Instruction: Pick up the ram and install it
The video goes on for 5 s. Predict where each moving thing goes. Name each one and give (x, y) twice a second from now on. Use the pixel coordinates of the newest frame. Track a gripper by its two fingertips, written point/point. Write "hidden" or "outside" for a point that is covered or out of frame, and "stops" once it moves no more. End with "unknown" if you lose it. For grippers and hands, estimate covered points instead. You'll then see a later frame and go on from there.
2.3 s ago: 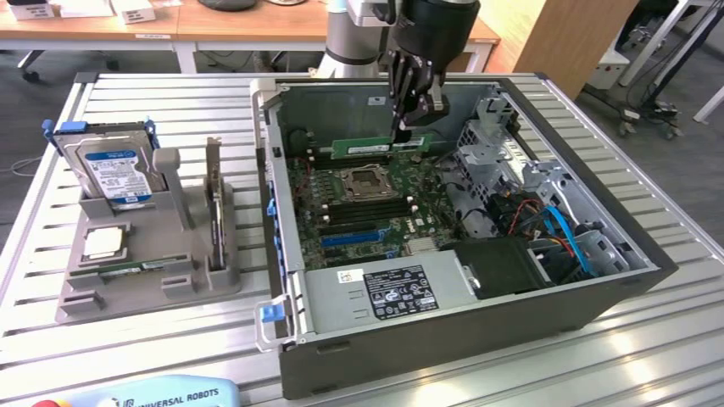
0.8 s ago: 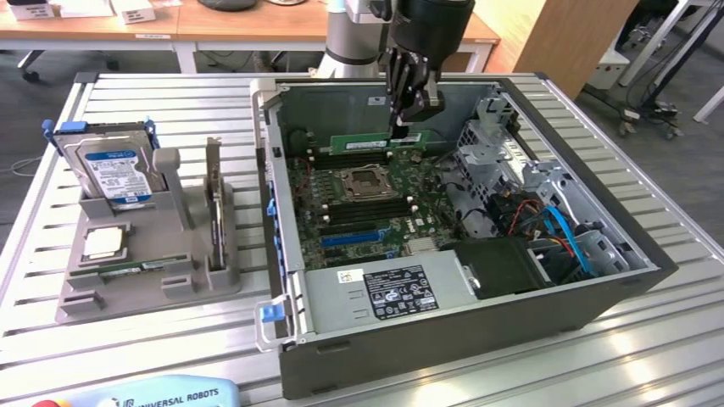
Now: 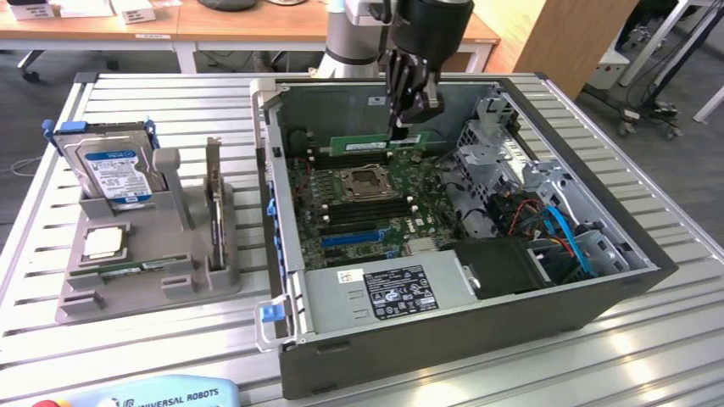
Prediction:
green RAM stick: (380, 144) (378, 146) (377, 150) (377, 153) (376, 156) (375, 159) (374, 162) (374, 165) (373, 167) stops
gripper: (395, 136)/(395, 137) (394, 139)/(395, 140) (394, 142)/(394, 143) (393, 145)/(393, 146) (392, 149)/(392, 150) (391, 153)/(391, 154) (390, 156)/(390, 157) (389, 160)/(389, 160) (389, 162)/(389, 163) stops

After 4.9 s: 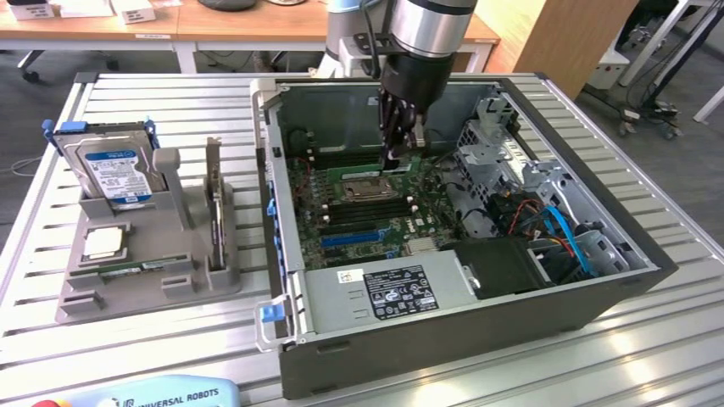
green RAM stick: (372, 172) (371, 173) (371, 175) (371, 177) (371, 179) (370, 182) (370, 184) stops
gripper: (388, 166)/(388, 167) (387, 168)/(388, 168) (387, 169)/(387, 170) (386, 171)/(387, 171) (386, 173)/(386, 173) (385, 176)/(385, 176) (384, 178)/(385, 179) stops

